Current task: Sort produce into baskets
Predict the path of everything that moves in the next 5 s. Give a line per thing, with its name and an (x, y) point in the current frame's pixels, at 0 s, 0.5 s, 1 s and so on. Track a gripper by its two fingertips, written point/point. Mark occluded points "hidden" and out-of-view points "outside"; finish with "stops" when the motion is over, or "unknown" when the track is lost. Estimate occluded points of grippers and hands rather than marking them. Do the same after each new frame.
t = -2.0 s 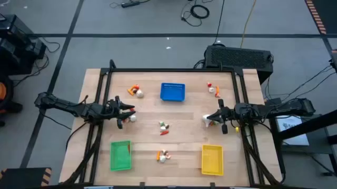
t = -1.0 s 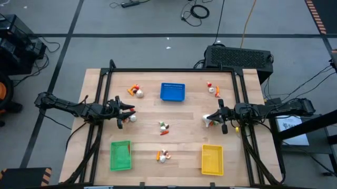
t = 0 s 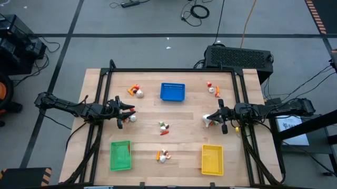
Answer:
robot's left gripper: (135, 107)/(136, 112) (135, 107)/(136, 112) (135, 107)/(136, 112) (133, 103)/(133, 107) (130, 95)/(131, 100) (147, 92)/(148, 97) (155, 94)/(157, 98) (156, 98)/(158, 103) (156, 102)/(158, 107) stops
robot's right gripper: (206, 118)/(206, 118) (206, 118)/(206, 118) (206, 117)/(206, 117) (206, 111)/(206, 110) (204, 114)/(204, 111) (218, 115)/(219, 112) (218, 118)/(218, 114) (214, 121)/(215, 113) (214, 121)/(215, 114) (214, 119)/(215, 116) (216, 117)/(216, 117)

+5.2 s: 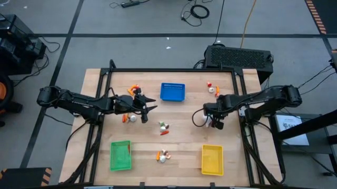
brown-capped mushroom: (167, 126) (167, 126) (167, 126) (167, 126) (167, 126) (167, 126) (167, 126) (167, 126) (166, 125) (168, 112) (171, 93)
red chili pepper: (164, 133) (164, 133) (164, 133) (164, 133) (164, 133) (164, 133) (164, 133) (165, 133) (167, 135) (170, 139) (170, 139)
robot's right gripper: (218, 114)/(218, 114) (191, 101)/(191, 101) (176, 90)/(176, 90) (175, 91)/(175, 89) (171, 103)/(171, 99) (170, 132)/(168, 127) (167, 130)/(165, 123) (166, 130)/(164, 123) (166, 127)/(166, 126) (167, 112)/(167, 111) (172, 91)/(172, 90)

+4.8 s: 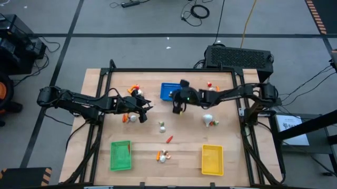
robot's right gripper: (170, 94)/(170, 94) (172, 90)/(172, 89) (173, 91)/(175, 88) (184, 87)/(187, 83) (212, 87)/(217, 85) (215, 95)/(220, 92) (215, 95)/(220, 93) (214, 96)/(219, 94) (215, 95)/(217, 94) (209, 93)/(210, 92) (187, 90)/(188, 90)

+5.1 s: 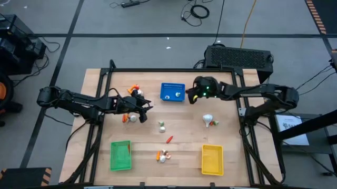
red-capped mushroom: hidden hidden hidden hidden (132, 109) (132, 109) (132, 109) (132, 109) (132, 108) (135, 103) hidden
robot's left gripper: (151, 102)/(153, 106) (150, 101)/(152, 106) (137, 96)/(139, 100) (133, 94)/(136, 98) (123, 88)/(127, 91) (122, 87)/(127, 90) (121, 85)/(125, 88) stops
robot's right gripper: (185, 92)/(186, 91) (175, 90)/(176, 89) (170, 94)/(171, 92) (167, 93)/(170, 88) (153, 109)/(155, 102) (136, 111)/(138, 105) (130, 111)/(131, 105) (130, 111)/(132, 105) (131, 107)/(132, 104) (136, 101)/(137, 101) (164, 88)/(165, 88)

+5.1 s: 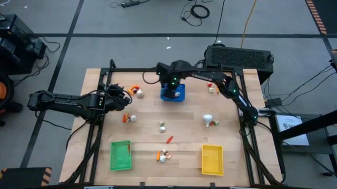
robot's left gripper: (119, 84)/(123, 87) (119, 84)/(123, 87) (119, 84)/(123, 87) (119, 84)/(123, 87) (116, 81)/(121, 84) (122, 83)/(126, 86) (126, 84)/(130, 86) (133, 88)/(137, 89) (135, 89)/(138, 90) (133, 89)/(137, 91) (132, 92)/(136, 93)
robot's right gripper: (172, 89)/(172, 88) (171, 88)/(172, 86) (170, 89)/(172, 85) (141, 79)/(143, 75) (135, 85)/(137, 81) (142, 80)/(145, 77) (149, 79)/(152, 75) (151, 80)/(153, 76) stops

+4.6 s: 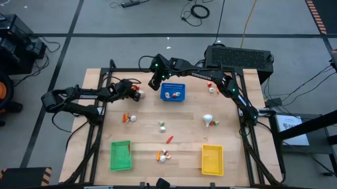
robot's left gripper: (132, 90)/(136, 91) (132, 92)/(136, 93) (131, 93)/(134, 95) (130, 94)/(134, 96) (131, 93)/(132, 95) (136, 97)/(137, 99) (140, 108)/(140, 111) stops
robot's right gripper: (152, 80)/(154, 76) (152, 80)/(154, 77) (152, 80)/(154, 77) (152, 80)/(154, 77) (151, 85)/(153, 82) (148, 106)/(147, 101) (142, 111)/(140, 107) (141, 112)/(139, 107) (143, 112)/(141, 107) (143, 108)/(142, 105) (142, 107)/(142, 107)

